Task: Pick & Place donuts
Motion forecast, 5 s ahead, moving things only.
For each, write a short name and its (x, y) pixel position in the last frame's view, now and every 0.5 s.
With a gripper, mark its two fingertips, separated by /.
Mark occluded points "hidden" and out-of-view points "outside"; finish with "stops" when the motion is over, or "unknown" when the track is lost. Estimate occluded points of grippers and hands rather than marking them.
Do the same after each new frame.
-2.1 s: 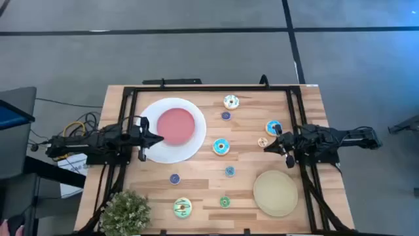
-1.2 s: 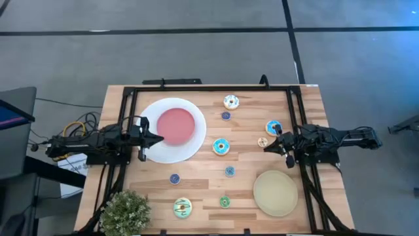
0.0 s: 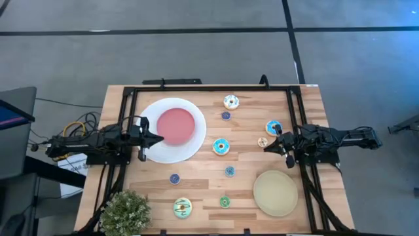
robot's right gripper: (264, 151)/(264, 150) (264, 151)/(264, 150) (264, 151)/(264, 150) (263, 149)/(263, 149) (264, 124)/(265, 122) (262, 110)/(270, 104) (280, 109)/(289, 105) (279, 121)/(286, 118) (277, 125)/(283, 122) (274, 126)/(279, 123) (272, 126)/(280, 122)

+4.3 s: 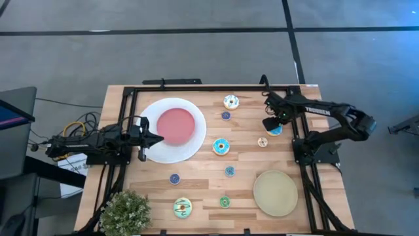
blue sprinkled donut: (274, 128) (273, 128) (272, 128) (271, 128) (270, 129) (270, 130) (270, 130) (271, 148) (278, 174) (280, 196) (283, 200)
robot's right gripper: (274, 126)/(280, 123) (272, 126)/(279, 122) (271, 128)/(279, 124) (271, 128)/(278, 124) (271, 130)/(276, 126) (272, 129)/(275, 127) (271, 127)/(275, 125) (274, 146)/(277, 144) (283, 178)/(286, 175) (282, 194)/(286, 191) (286, 197)/(290, 195)

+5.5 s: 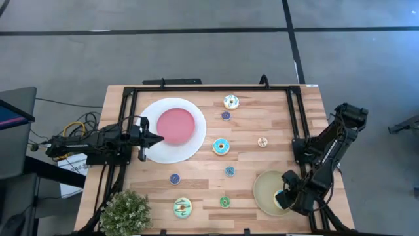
robot's left gripper: (164, 138)/(164, 138) (164, 138)/(164, 138) (164, 138)/(164, 138) (164, 138)/(164, 138) (164, 138)/(164, 138) (164, 138)/(164, 138) (164, 137)/(164, 137) (172, 135)/(172, 135) (174, 146)/(174, 146) (178, 150)/(181, 155) (176, 148)/(184, 154)
robot's right gripper: (286, 197)/(291, 194) (285, 196)/(292, 192) (275, 183)/(280, 178) (252, 151)/(257, 145) (243, 145)/(248, 140) (241, 140)/(243, 136) (243, 135)/(244, 132) (245, 139)/(246, 136) (243, 126)/(244, 122) (243, 127)/(244, 123) (246, 131)/(247, 127)

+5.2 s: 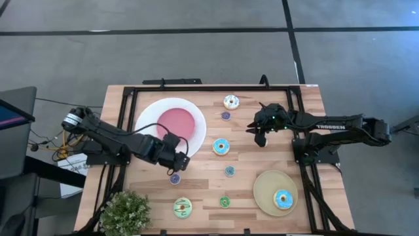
robot's left gripper: (175, 151)/(184, 156) (171, 167)/(180, 171) (173, 175)/(182, 180) (170, 173)/(181, 179) (169, 172)/(181, 179) (169, 175)/(181, 181) stops

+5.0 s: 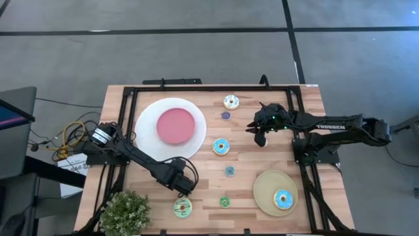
robot's left gripper: (170, 176)/(181, 182) (170, 176)/(181, 182) (171, 177)/(179, 182) (172, 178)/(179, 182) (179, 166)/(186, 171) (183, 131)/(189, 137) (187, 117)/(192, 122) (184, 117)/(190, 121) (182, 116)/(190, 122) (182, 110)/(191, 117) (183, 127)/(192, 138)

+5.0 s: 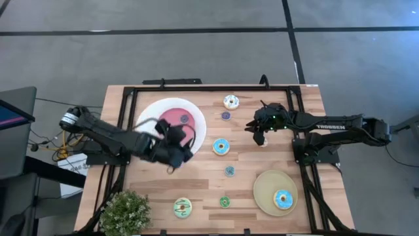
robot's left gripper: (183, 127)/(192, 138) (189, 145)/(191, 150) (190, 146)/(190, 147) (193, 149)/(193, 149) (187, 146)/(187, 146) stops
robot's right gripper: (245, 129)/(246, 126) (242, 126)/(243, 123) (234, 115)/(236, 112) (227, 100)/(230, 96) (233, 100)/(240, 96) (232, 100)/(239, 96) (232, 99)/(239, 96) (230, 100)/(238, 96) (228, 99)/(235, 95) (228, 99)/(235, 95) (232, 101)/(239, 97)

